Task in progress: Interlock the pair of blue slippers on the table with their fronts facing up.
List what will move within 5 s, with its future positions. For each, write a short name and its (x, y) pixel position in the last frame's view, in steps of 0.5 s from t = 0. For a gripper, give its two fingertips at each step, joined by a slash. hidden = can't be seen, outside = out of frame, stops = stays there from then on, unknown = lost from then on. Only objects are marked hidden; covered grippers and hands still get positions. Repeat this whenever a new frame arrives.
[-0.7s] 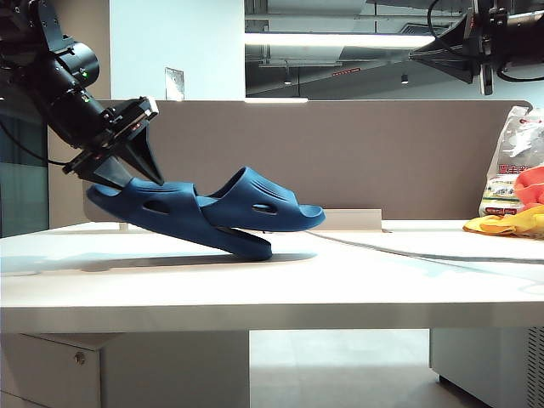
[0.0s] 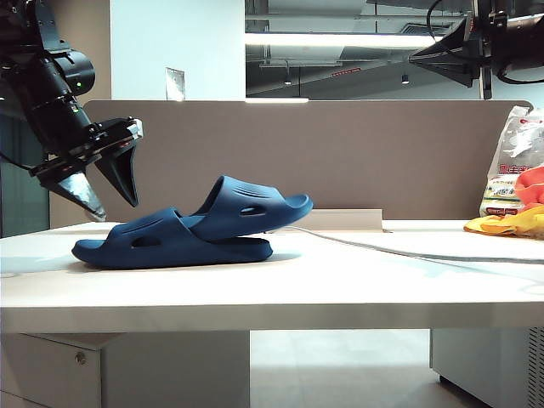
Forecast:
robot's left gripper: (106, 216)/(138, 206) (95, 85)/(126, 74) outside outside outside outside outside outside outside outside outside
robot's right gripper: (410, 58)/(410, 59) (418, 60)/(418, 60) outside outside outside outside outside outside outside outside outside

